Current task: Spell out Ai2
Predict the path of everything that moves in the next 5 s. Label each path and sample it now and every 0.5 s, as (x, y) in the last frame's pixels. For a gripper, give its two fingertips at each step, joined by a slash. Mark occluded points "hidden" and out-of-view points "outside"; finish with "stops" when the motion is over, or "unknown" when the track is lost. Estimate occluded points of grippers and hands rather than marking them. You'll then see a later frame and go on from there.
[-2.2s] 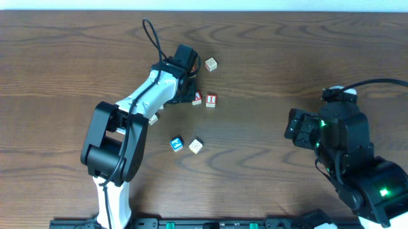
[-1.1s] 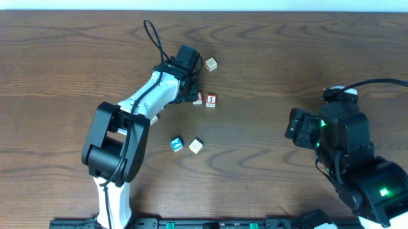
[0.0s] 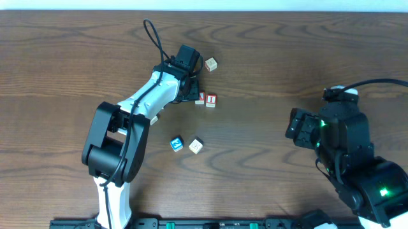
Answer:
left gripper: (192, 97)/(194, 97) (193, 97)/(196, 97) (194, 97)/(196, 97) (194, 98)/(196, 98) (194, 99)/(196, 99) (194, 99)/(197, 99) (166, 113)/(177, 113) (138, 127)/(157, 127) (103, 167)/(139, 166) (103, 185)/(144, 185) (136, 157)/(165, 163)

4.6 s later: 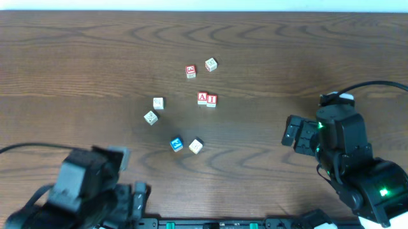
blue number 2 block: (177, 144) (177, 144) hidden hidden hidden hidden hidden hidden hidden hidden (221, 150)
left gripper: (108, 184)/(149, 186) (143, 150)/(169, 157) (163, 139)/(183, 147) (168, 141)/(185, 148) (171, 142)/(182, 147) (181, 126)/(192, 127) (208, 130)/(216, 137) (212, 138)/(220, 145) (215, 143)/(223, 150) (216, 146)/(225, 153) (217, 130)/(229, 140)

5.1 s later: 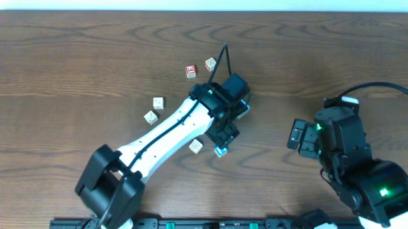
left gripper: (217, 126)/(230, 137) (159, 144)/(178, 157) (78, 167)/(120, 164) stops
right gripper: (295, 130)/(321, 136) (296, 135)/(322, 141) (266, 190)/(295, 169) (237, 179)/(258, 160) (215, 166)/(231, 150) (211, 159)/(227, 145) (212, 157)/(228, 143) (211, 157)/(226, 143) (213, 156)/(227, 145) (217, 150)/(225, 143) (216, 131)/(226, 125)

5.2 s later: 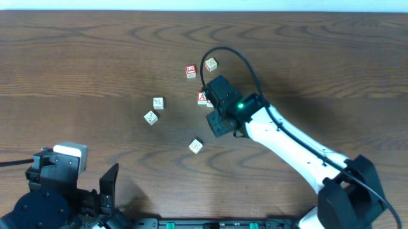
right gripper: (215, 124)/(226, 119) (228, 108)/(239, 106) (235, 98)/(246, 98) (230, 98)/(241, 99) (225, 99)/(236, 100) (222, 99)/(233, 100) (219, 101)/(230, 102) stops

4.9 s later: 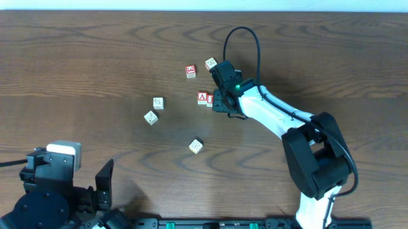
right gripper: (219, 102)/(230, 104) (219, 101)/(231, 103) (218, 100)/(232, 102) (221, 98)/(233, 99) (229, 101)/(232, 101) (230, 105)/(233, 105) (229, 105)/(232, 106) (228, 105)/(230, 105) stops

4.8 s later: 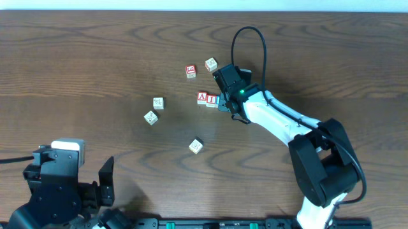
left gripper: (71, 158)/(113, 156) (69, 157)/(111, 155) (69, 149)/(114, 167) (68, 141)/(117, 179) outside (38, 214)/(82, 228) (70, 171)/(114, 173) (91, 140)/(128, 134) (110, 132)/(137, 128) (120, 137)/(140, 136) (116, 139)/(135, 136)
right gripper: (225, 104)/(228, 104) (226, 101)/(229, 101) (275, 123)/(305, 114) (324, 145)/(381, 126) (322, 188)/(369, 164) (304, 192)/(346, 178) (285, 161)/(325, 151) (278, 139)/(314, 132) (272, 133)/(307, 129) stops

